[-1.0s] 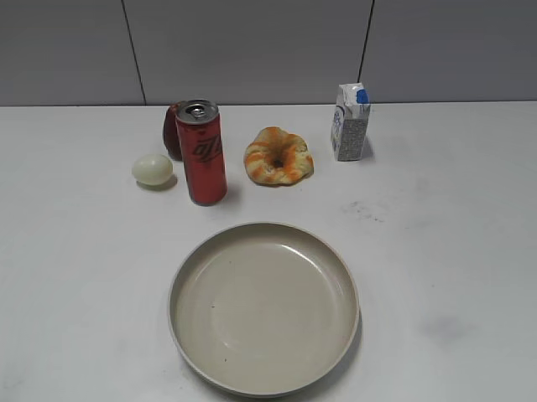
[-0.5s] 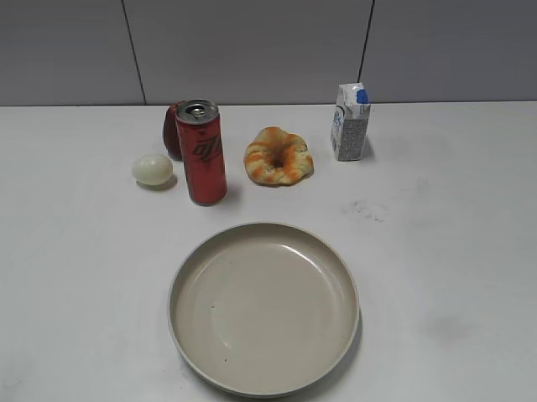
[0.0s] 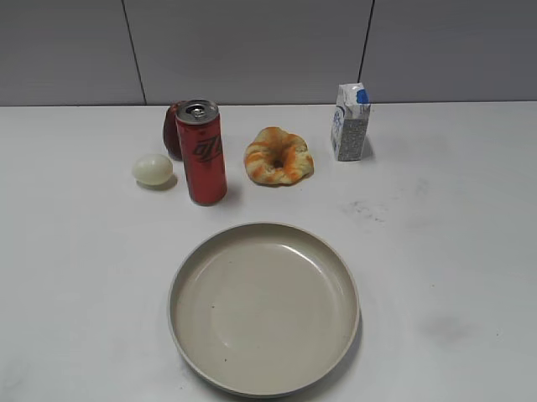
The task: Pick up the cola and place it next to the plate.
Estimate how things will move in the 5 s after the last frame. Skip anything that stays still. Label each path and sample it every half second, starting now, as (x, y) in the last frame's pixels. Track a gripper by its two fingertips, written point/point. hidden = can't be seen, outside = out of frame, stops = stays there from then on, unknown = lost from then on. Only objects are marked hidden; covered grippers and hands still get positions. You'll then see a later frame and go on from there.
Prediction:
red cola can: (202, 152) (202, 152) (202, 152) (202, 152) (202, 152) (202, 152) (172, 161) (134, 173) (113, 191) (119, 220) (125, 250)
black robot gripper: outside (499, 122)/(535, 117) (339, 94)/(388, 81) (220, 96)/(271, 79) (182, 115)/(228, 97) (183, 138)/(222, 120) (147, 152)/(191, 128) (102, 163)/(153, 133) (79, 183)/(133, 149) (86, 216)/(137, 181) (94, 249)/(142, 213)

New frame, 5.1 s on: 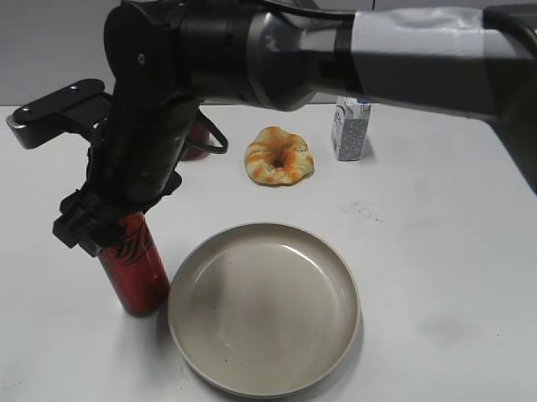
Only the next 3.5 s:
black robot gripper: (95, 255)/(143, 218) (95, 260)/(148, 216) (133, 135)/(194, 97) (363, 54)/(428, 35) outside outside outside outside

